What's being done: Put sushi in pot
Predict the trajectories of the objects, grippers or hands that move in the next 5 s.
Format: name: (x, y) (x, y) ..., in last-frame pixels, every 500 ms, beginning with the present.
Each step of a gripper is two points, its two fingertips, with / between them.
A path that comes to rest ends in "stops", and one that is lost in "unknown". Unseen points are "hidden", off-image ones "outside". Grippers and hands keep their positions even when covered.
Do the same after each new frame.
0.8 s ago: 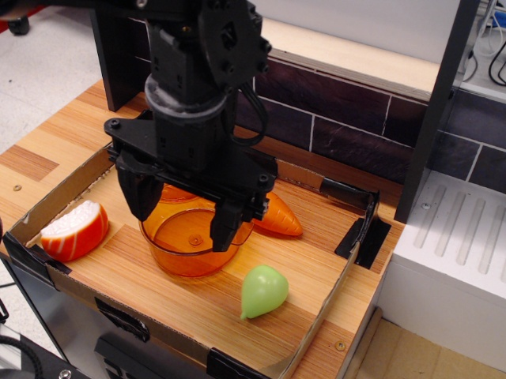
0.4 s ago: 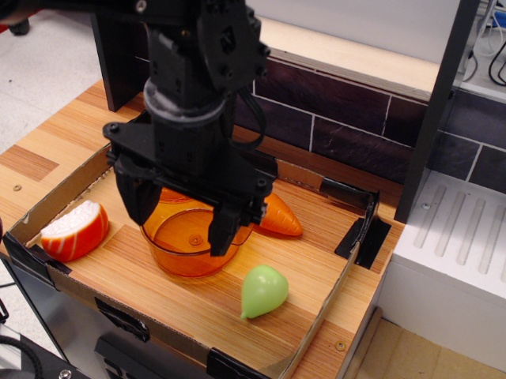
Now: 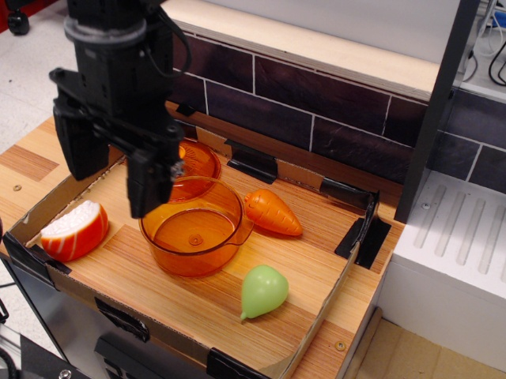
salmon sushi piece: (74, 231) (74, 231) (74, 231) (74, 231) (74, 232) (71, 212) (108, 159) (159, 188) (189, 214) (195, 228) (203, 234)
black robot gripper: (82, 177)/(141, 216) (45, 174)/(88, 209) (28, 182)/(62, 216) (44, 206)/(74, 240) (55, 223)/(81, 256) (50, 203)/(77, 235) (85, 150)/(119, 175) (137, 186)/(173, 209) (167, 215)/(204, 239) (165, 222)/(208, 250) (168, 200)/(219, 229)

